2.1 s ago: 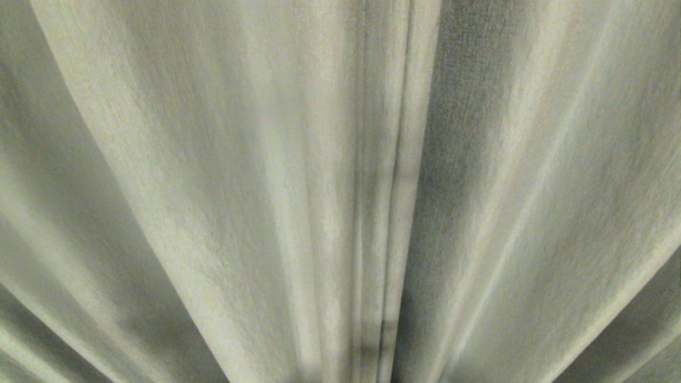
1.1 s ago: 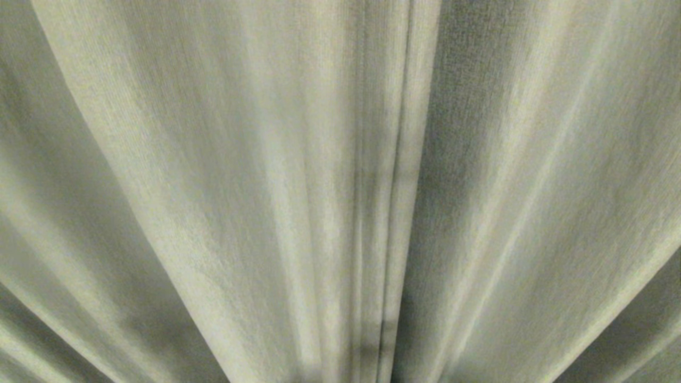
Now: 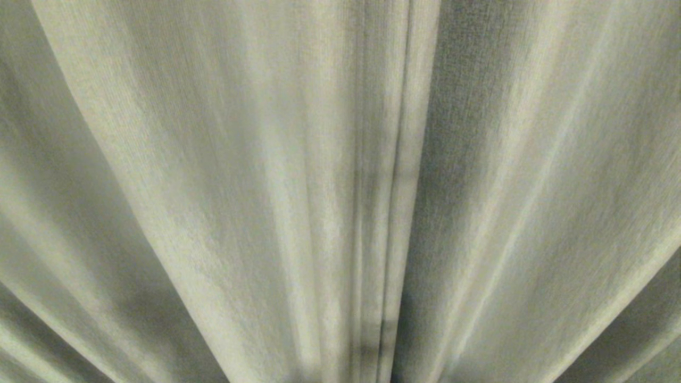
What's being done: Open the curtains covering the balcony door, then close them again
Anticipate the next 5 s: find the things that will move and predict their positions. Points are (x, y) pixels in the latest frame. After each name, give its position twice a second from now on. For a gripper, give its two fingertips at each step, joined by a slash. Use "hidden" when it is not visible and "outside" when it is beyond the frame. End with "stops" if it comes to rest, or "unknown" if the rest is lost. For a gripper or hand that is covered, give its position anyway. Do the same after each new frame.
robot's left gripper: outside outside outside outside outside outside outside/(41, 36) outside/(77, 25) (51, 37)/(67, 36) (51, 38)/(54, 38) outside

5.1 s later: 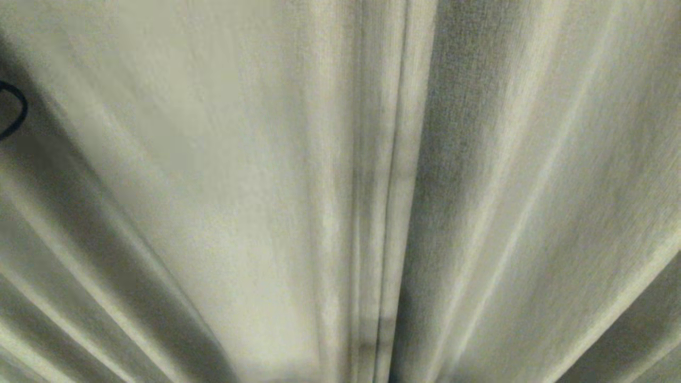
beige blackout curtain: (179, 191) (165, 191) (143, 195) (127, 200) (113, 210) (97, 221) (83, 247) (71, 276) (74, 277) (66, 301) (55, 322)
beige blackout curtain: (521, 191) (508, 191) (497, 190) (512, 193) (545, 206) (584, 224) (604, 258) (618, 297) (629, 321) (639, 340) (651, 355)

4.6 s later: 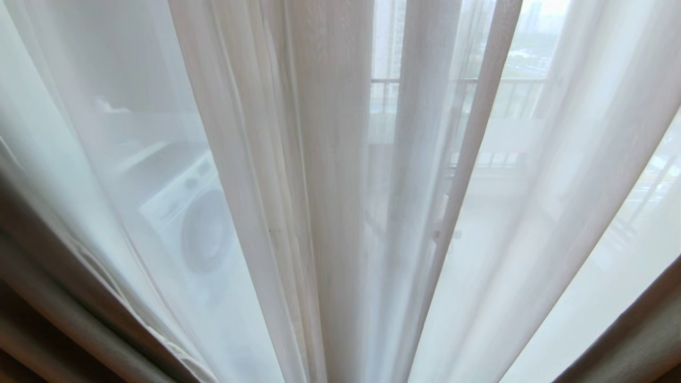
beige blackout curtain: (64, 306) (52, 326) (42, 344) (40, 357) (36, 366) (29, 356) (23, 360) (23, 360) (27, 358) (30, 356) (32, 355)
beige blackout curtain: (641, 344) (654, 358) (666, 371) (669, 374) (670, 377) hidden hidden hidden hidden hidden hidden
robot's left gripper: outside outside outside (38, 176)/(40, 176) (109, 278)/(111, 278) (67, 374)/(69, 374) outside stops

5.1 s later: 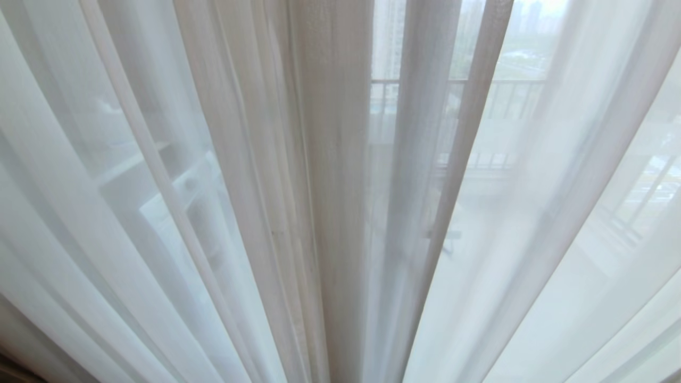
robot's left gripper: outside outside outside outside outside (33, 59)/(42, 63) (102, 11)/(141, 5) outside outside outside outside

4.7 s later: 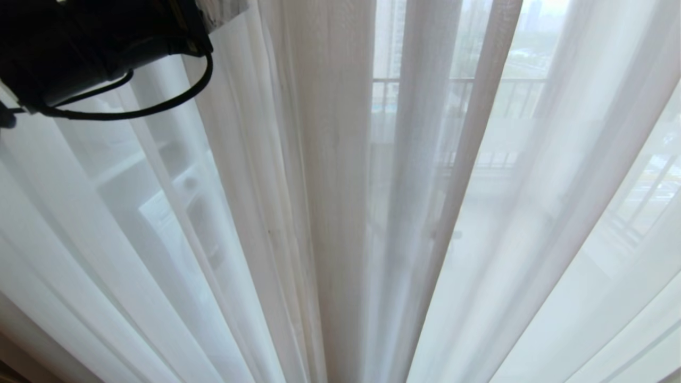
beige blackout curtain: (33, 354) (33, 354) (33, 354) (33, 354) (33, 354) (33, 354) (33, 354) (35, 352) (41, 346) (47, 339) (52, 333)
white sheer curtain: (155, 189) (150, 191) (143, 192) (124, 197) (117, 198) (122, 196) (130, 196) (137, 196) (138, 196) (134, 195) (132, 194)
white sheer curtain: (487, 189) (486, 188) (484, 187) (482, 187) (483, 187) (484, 187) (484, 187) (497, 189) (529, 195) (559, 205) (588, 216)
robot's left gripper: outside (219, 0)/(220, 0) outside outside outside outside (119, 7)/(121, 7) (117, 9)/(119, 8) (118, 9)/(120, 9) (116, 8)/(118, 8) (111, 3)/(113, 3)

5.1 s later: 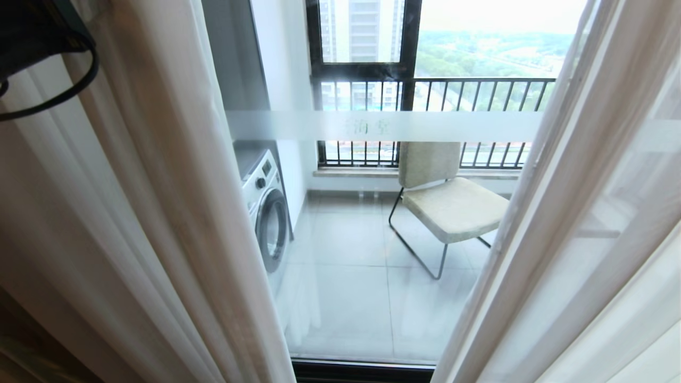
beige blackout curtain: (53, 332) (59, 327) (64, 321) (66, 320) (61, 324) (52, 333) (41, 344) (29, 356) (26, 360) (29, 356) (33, 352)
white sheer curtain: (132, 194) (137, 193) (143, 191) (138, 192) (129, 195) (112, 202) (88, 225) (70, 260) (68, 264) (73, 254) (75, 250)
white sheer curtain: (592, 218) (609, 258) (626, 298) (630, 303) stops
robot's left gripper: (111, 3)/(113, 3) (110, 6)/(112, 6) (109, 6)/(111, 6) (104, 8)/(106, 8) (72, 7)/(74, 7) (13, 19)/(14, 18) outside outside outside outside outside

